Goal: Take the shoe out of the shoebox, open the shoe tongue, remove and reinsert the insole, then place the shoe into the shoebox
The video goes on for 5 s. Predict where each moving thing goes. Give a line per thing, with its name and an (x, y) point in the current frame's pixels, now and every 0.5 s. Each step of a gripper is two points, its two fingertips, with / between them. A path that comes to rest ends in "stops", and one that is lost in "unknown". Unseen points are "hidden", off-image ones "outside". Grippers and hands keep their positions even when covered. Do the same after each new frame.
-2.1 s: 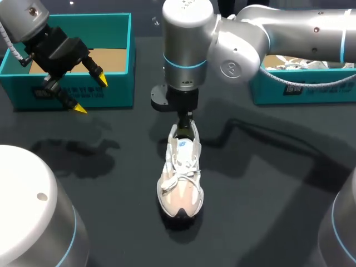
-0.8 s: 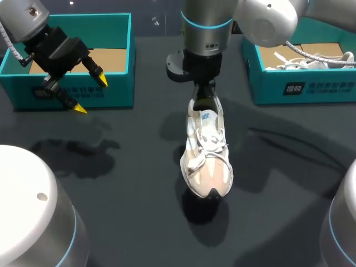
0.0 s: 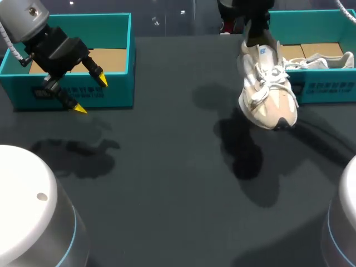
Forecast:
beige and white sneaker: (267, 83) (270, 77) (320, 38) (330, 29) (343, 20) (352, 11) (344, 6) (333, 4) (323, 5) (313, 7) (312, 8)
robot's right gripper: (253, 42)/(251, 38) (259, 37)/(257, 33) outside outside outside outside outside outside outside outside outside

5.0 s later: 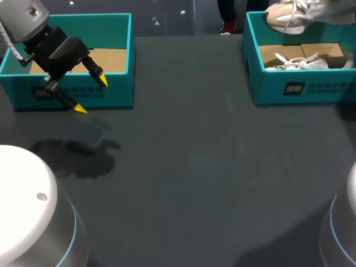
beige and white sneaker: (312, 8) (308, 18) (307, 19) (306, 23) (304, 28) (303, 33) (301, 37) (299, 41) (299, 44) stops
robot's right gripper: outside (355, 12)/outside (354, 16)/outside (351, 20)/(355, 19) (346, 25)/(350, 23) (344, 28)/(348, 26) (340, 32)/(344, 31) (336, 38)/(340, 37) (334, 43)/(338, 42) (332, 45)/(337, 43) (329, 45)/(339, 42)

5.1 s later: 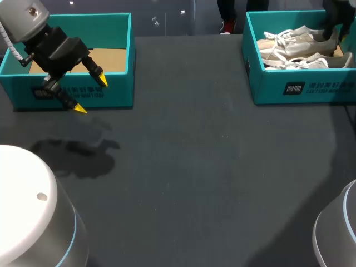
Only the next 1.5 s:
robot's left gripper: (103, 89)/(86, 113) (103, 89)/(86, 113) (103, 89)/(86, 113) (91, 69)/(84, 93)
robot's right gripper: (328, 45)/(339, 42) (322, 38)/(345, 33) (319, 27)/(344, 21) (318, 22)/(344, 17)

